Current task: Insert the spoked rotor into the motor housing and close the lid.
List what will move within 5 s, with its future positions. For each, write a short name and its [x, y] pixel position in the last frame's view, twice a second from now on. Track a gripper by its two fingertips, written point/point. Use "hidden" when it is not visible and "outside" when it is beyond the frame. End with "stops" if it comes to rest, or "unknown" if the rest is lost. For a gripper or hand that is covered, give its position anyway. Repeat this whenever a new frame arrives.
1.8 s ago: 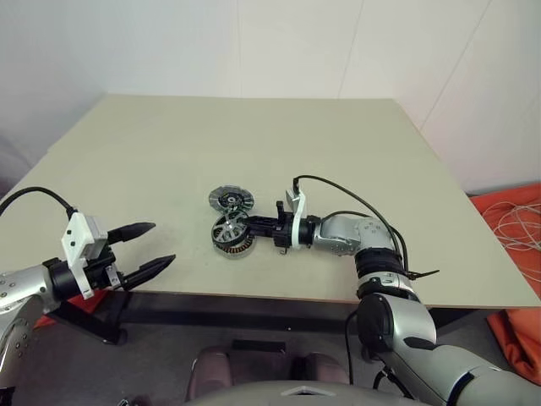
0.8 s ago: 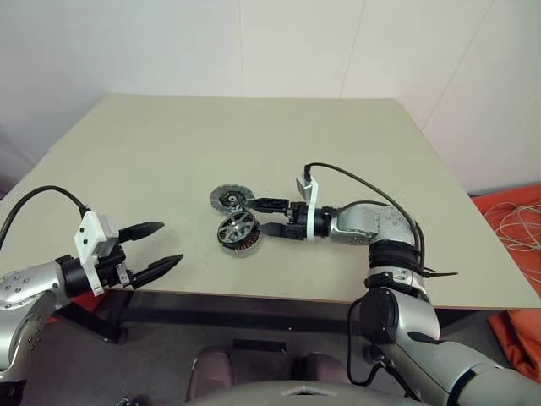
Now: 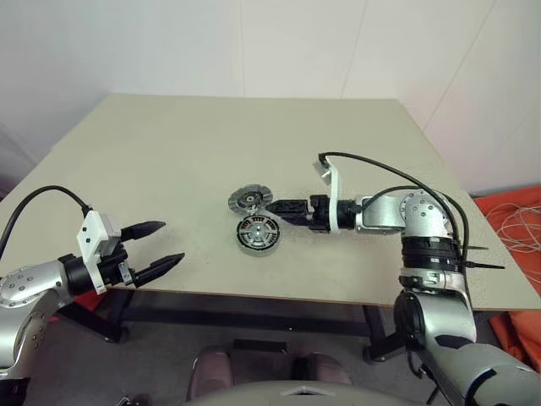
spoked rotor: [258, 232] [256, 233] [256, 233] [255, 233] [255, 233] [256, 233] [255, 233] [254, 233] [251, 233] [249, 232] [248, 227]
round motor housing: [258, 236] [256, 236] [256, 236] [255, 237] [255, 237] [256, 237] [255, 237] [254, 236] [251, 236] [249, 235] [248, 230]
left gripper: [167, 223]/[185, 254] [167, 223]/[187, 253] [178, 227]/[199, 254] [182, 225]/[202, 252] [184, 223]/[204, 250] [184, 223]/[205, 249] [186, 222]/[205, 248] [189, 226]/[209, 252] stops
right gripper: [265, 208]/[279, 217] [261, 221]/[265, 223] [243, 226]/[245, 224] [245, 229]/[248, 227] [250, 226]/[253, 224] [257, 229]/[259, 227] [277, 228]/[273, 219] [289, 244]/[266, 217] [284, 241]/[266, 221] [279, 239]/[265, 224] [273, 235]/[265, 225]

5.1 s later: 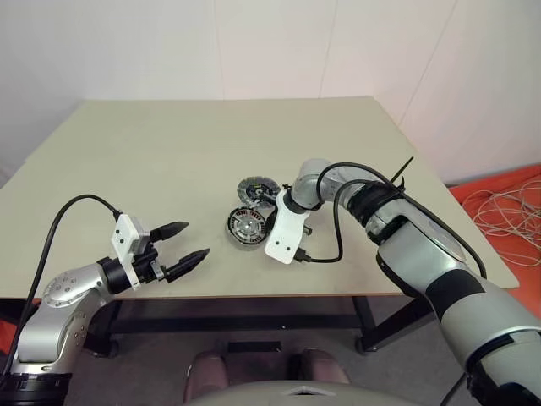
gray motor lid: [259, 191] [265, 189] hidden hidden hidden [263, 198] [256, 200] [249, 203] [243, 213] [238, 221] [238, 221]
left gripper: [189, 223]/[210, 249] [192, 221]/[212, 248] [192, 220]/[213, 246] [192, 219]/[213, 245] [192, 219]/[212, 244] [188, 220]/[209, 245] [183, 223]/[205, 246] [178, 226]/[200, 248] stops
right gripper: [272, 234]/[265, 225] [268, 237]/[260, 220] [260, 235]/[255, 220] [246, 206]/[248, 192] [228, 152]/[239, 126] [241, 118]/[260, 93] [243, 154]/[254, 142] [244, 191]/[249, 191] [235, 215]/[238, 214] [235, 225]/[237, 222] [231, 221]/[234, 203]

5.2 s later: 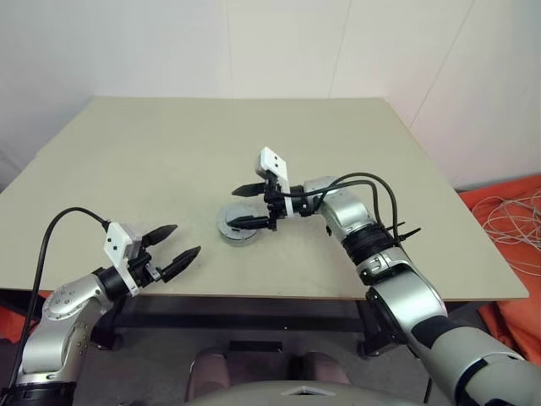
right gripper: [227, 223]/[231, 193] [227, 234]/[234, 204] [229, 234]/[237, 205] stops

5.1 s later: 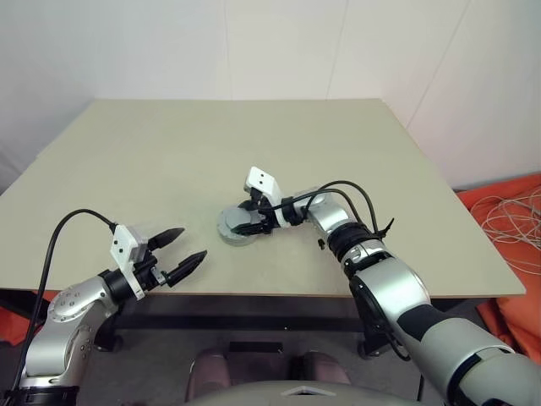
left gripper: [185, 228]/[207, 250] [185, 228]/[208, 250] [197, 220]/[211, 235] [212, 213]/[216, 218] [217, 219]/[219, 221] [219, 220]/[221, 224] [222, 222]/[223, 225] [223, 224]/[224, 228] [221, 226]/[222, 230] [207, 221]/[208, 223] [198, 225]/[199, 228]
right gripper: [231, 231]/[238, 206] [231, 231]/[238, 206] [230, 231]/[237, 206] [230, 231]/[237, 206] [230, 230]/[237, 205] [230, 228]/[239, 203] [239, 222]/[247, 202] [253, 220]/[265, 220] [261, 222]/[276, 236] [259, 221]/[275, 234] [258, 219]/[270, 199]

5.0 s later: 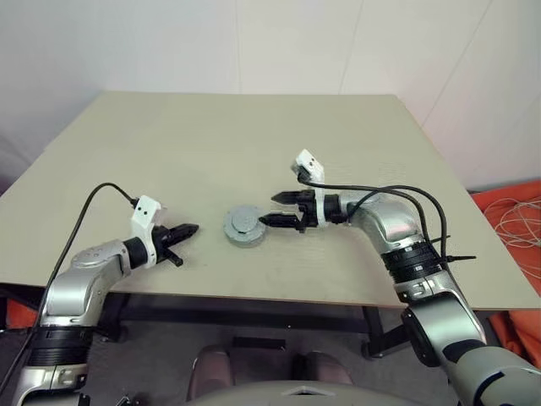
left gripper: [198, 225]/[199, 228] [199, 234]/[200, 237] [197, 240]/[198, 243] [197, 244]/[197, 247] [196, 248]/[197, 250] [221, 211]/[222, 214] [227, 211]/[228, 214] [231, 211]/[232, 215] [233, 211]/[234, 215] stops
right gripper: [258, 219]/[270, 199] [237, 228]/[245, 198] [234, 234]/[241, 204] [235, 233]/[242, 205] [236, 233]/[243, 206] [236, 233]/[243, 206] [236, 233]/[243, 206] [236, 233]/[243, 206] [230, 224]/[239, 196] [242, 213]/[254, 203] [256, 220]/[270, 235]

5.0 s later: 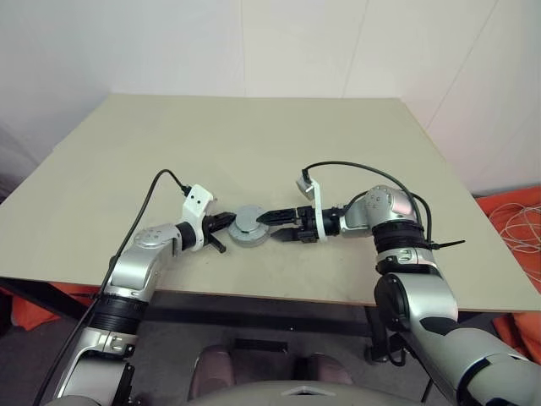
round motor housing: [249, 228] [249, 227] [248, 226] [246, 229] [245, 231] [247, 230] [245, 230] [244, 230] [242, 229] [238, 229] [242, 218]
gray motor lid: [249, 222] [249, 222] [248, 221] [246, 224] [245, 226] [247, 225] [245, 225] [243, 224] [241, 224] [237, 224] [240, 213]
left gripper: [236, 214]/[237, 217] [234, 217]/[235, 219] [235, 218]/[236, 221] [233, 215]/[234, 218] [234, 213]/[235, 216] [235, 214]/[236, 217] [233, 214]/[234, 216] [231, 213]/[232, 216] [229, 212]/[230, 215] [222, 200]/[223, 202] [203, 203]/[205, 204]
right gripper: [256, 220]/[270, 235] [253, 219]/[268, 235] [255, 215]/[267, 229] [258, 210]/[263, 214] [264, 211]/[269, 214] [273, 209]/[281, 219] [267, 217]/[278, 231] [260, 219]/[269, 228] [255, 221]/[261, 227] [252, 222]/[258, 228] [256, 210]/[262, 216]

